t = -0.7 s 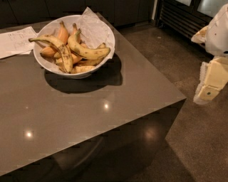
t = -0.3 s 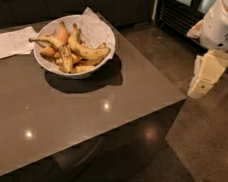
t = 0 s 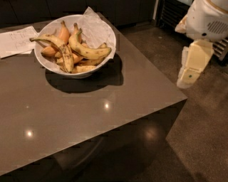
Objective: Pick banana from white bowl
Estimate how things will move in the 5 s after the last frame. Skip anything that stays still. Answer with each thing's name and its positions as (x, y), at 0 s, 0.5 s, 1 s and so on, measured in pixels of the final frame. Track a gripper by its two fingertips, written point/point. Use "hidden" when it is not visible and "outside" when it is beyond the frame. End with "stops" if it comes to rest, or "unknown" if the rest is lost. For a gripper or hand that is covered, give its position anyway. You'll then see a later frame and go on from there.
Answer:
robot gripper: (183, 86)/(177, 30) (172, 80)/(166, 27) (153, 66)/(149, 18) (136, 53)/(135, 10) (131, 50)/(133, 7) (111, 48)/(113, 8) (94, 49)/(95, 13) (87, 52)/(88, 20) (86, 55)/(87, 26) (87, 59)/(88, 32) (88, 62)/(90, 37)

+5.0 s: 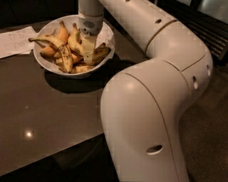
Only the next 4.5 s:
curved yellow banana: (85, 50) (85, 48) (85, 47) (84, 45) (85, 40) (88, 37) (89, 37) (103, 45) (117, 57) (127, 65)
robot gripper: (88, 62)/(90, 37) (89, 60)/(91, 45) (89, 59)/(90, 47) (88, 57)/(89, 45) (90, 52)/(92, 40) (94, 50)/(96, 37) (95, 50)/(97, 37) (107, 59)/(110, 46) (119, 71)/(122, 58) (126, 80)/(131, 66)

